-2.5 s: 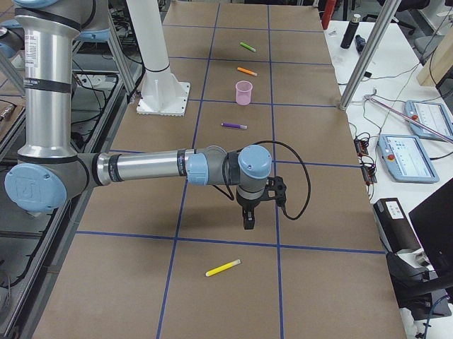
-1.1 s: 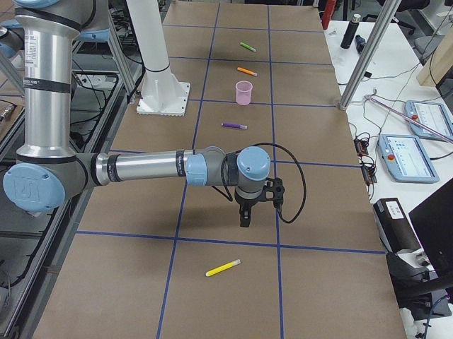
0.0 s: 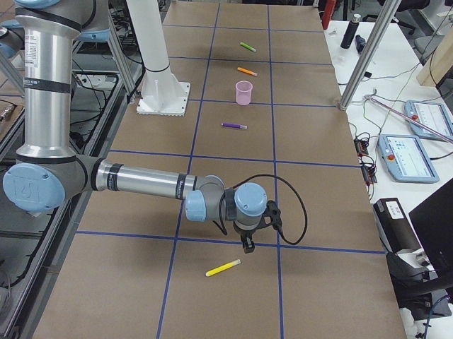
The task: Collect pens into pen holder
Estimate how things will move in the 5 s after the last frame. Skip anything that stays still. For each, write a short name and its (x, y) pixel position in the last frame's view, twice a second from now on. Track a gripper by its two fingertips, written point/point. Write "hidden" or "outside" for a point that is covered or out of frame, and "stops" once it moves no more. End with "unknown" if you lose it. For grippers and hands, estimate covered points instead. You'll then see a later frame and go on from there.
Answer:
yellow pen: (223, 268) (223, 268) (223, 268) (223, 268) (223, 268) (223, 268) (230, 253) (245, 222) (259, 191) (264, 154) (264, 115)
robot's left gripper: (253, 1)/(252, 4) (253, 1)/(252, 5) (253, 2)/(252, 6) (253, 3)/(252, 7) (253, 3)/(252, 7) (253, 3)/(252, 7) (253, 3)/(252, 7) (254, 3)/(252, 6) (257, 10)/(254, 13) (257, 28)/(254, 31) (250, 46)/(245, 50)
robot's right gripper: (240, 225)/(246, 247) (236, 242)/(243, 264) (232, 251)/(237, 271) (228, 256)/(232, 274) (227, 257)/(230, 273) (227, 257)/(230, 271) (227, 262)/(228, 267) (241, 235)/(241, 239) (266, 193)/(266, 197) (268, 152)/(268, 155) (269, 113)/(268, 116)

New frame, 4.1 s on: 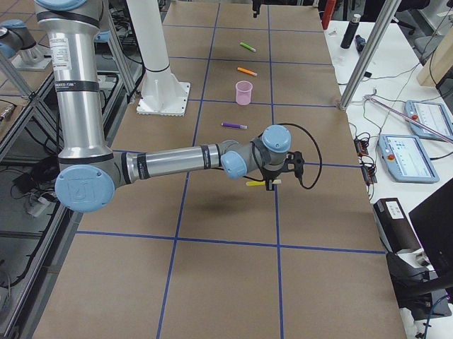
yellow pen: (263, 182) (264, 143) (264, 106) (259, 91) (254, 88) (250, 85) (246, 86) (243, 92) hidden hidden hidden
robot's left gripper: (257, 15)/(254, 18) (255, 34)/(252, 38) (250, 48)/(245, 51) (254, 47)/(247, 50) (255, 46)/(248, 50) (256, 44)/(249, 48) (256, 42)/(249, 47) (256, 43)/(249, 48) (254, 45)/(247, 50) (251, 48)/(247, 52) (250, 49)/(247, 51)
robot's right gripper: (267, 181)/(268, 185) (269, 140)/(269, 144) (267, 106)/(267, 108) (261, 87)/(260, 90) (256, 80)/(255, 82) (251, 81)/(250, 84) (249, 79)/(247, 85) (253, 77)/(248, 89) (259, 91)/(256, 103) (262, 98)/(259, 111) (263, 99)/(259, 112)

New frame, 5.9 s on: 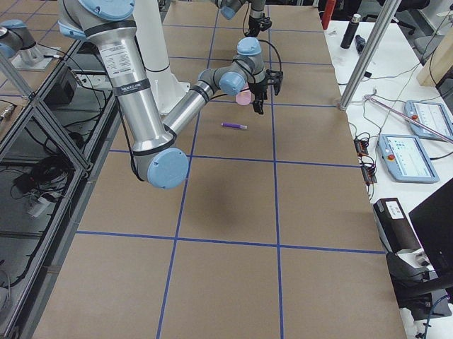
green pen: hidden hidden (248, 68) (248, 71) (249, 78) (249, 81) (248, 81) hidden hidden hidden hidden
robot's left gripper: (251, 45)/(249, 46) (257, 49)/(256, 50) (255, 63)/(253, 65) (255, 73)/(254, 75) (258, 79)/(257, 81) (258, 79)/(257, 80) (256, 79)/(255, 80) (254, 79)/(254, 81) (254, 77)/(253, 82) (258, 61)/(257, 69) (262, 48)/(260, 55)
robot's right gripper: (265, 100)/(261, 114) (266, 115)/(263, 129) (266, 127)/(264, 141) (266, 133)/(264, 146) (266, 133)/(264, 147) (266, 133)/(264, 147) (267, 133)/(264, 147) (266, 133)/(264, 147) (266, 133)/(264, 148) (260, 131)/(258, 145) (251, 119)/(248, 132)

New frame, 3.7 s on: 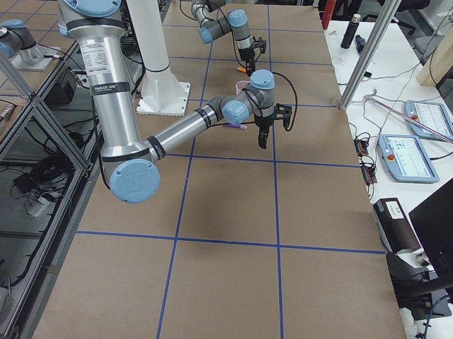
purple pen: (234, 126) (234, 126) (234, 126) (234, 126) (234, 126) (234, 126) (234, 125) (239, 116) (246, 103) (248, 95) (249, 89)
robot's left gripper: (254, 79)/(253, 82) (254, 72)/(252, 79) (262, 53)/(260, 60) (262, 46)/(260, 53) (262, 44)/(259, 51) (262, 44)/(259, 51) (262, 44)/(259, 51) (261, 44)/(258, 51) (260, 43)/(257, 50) stops
robot's right gripper: (266, 133)/(264, 147) (265, 134)/(263, 148) (256, 124)/(253, 138) (247, 118)/(244, 131) (242, 119)/(239, 130) (239, 122)/(237, 131) (237, 124)/(236, 129) (237, 121)/(237, 124) (246, 106)/(245, 108) (257, 87)/(256, 90) (253, 78)/(251, 81)

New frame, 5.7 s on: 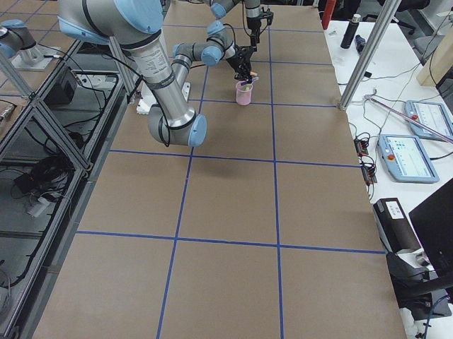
purple pen: (249, 81) (247, 86) (245, 90) hidden hidden hidden hidden hidden hidden hidden hidden
robot's left gripper: (257, 44)/(254, 52) (257, 44)/(254, 52) (257, 45)/(254, 53) (256, 49)/(254, 58) (253, 56)/(248, 64) (254, 61)/(249, 68) (253, 66)/(249, 71) (253, 68)/(249, 72) (253, 69)/(249, 73) stops
robot's right gripper: (252, 81)/(250, 83) (250, 82)/(249, 84) (250, 76)/(247, 83) (253, 78)/(249, 88) (260, 95)/(257, 105) (262, 107)/(259, 117) (261, 110)/(258, 121) stops

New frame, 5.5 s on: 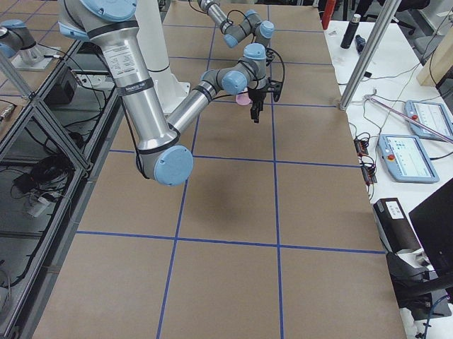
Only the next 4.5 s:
robot's left gripper: (250, 72)/(247, 74) (248, 72)/(247, 73) (254, 70)/(254, 71) (258, 65)/(257, 66) (255, 73)/(254, 75) (255, 73)/(254, 74) (248, 78)/(247, 79) (248, 78)/(246, 80) (249, 76)/(245, 79) (253, 61)/(247, 67)
robot's right gripper: (260, 111)/(257, 122) (261, 111)/(257, 122) (265, 114)/(261, 125) (267, 117)/(263, 128) (269, 119)/(265, 130) (269, 120)/(265, 131) (268, 120)/(265, 132) (268, 120)/(264, 132) (268, 120)/(264, 131) (271, 126)/(268, 138)

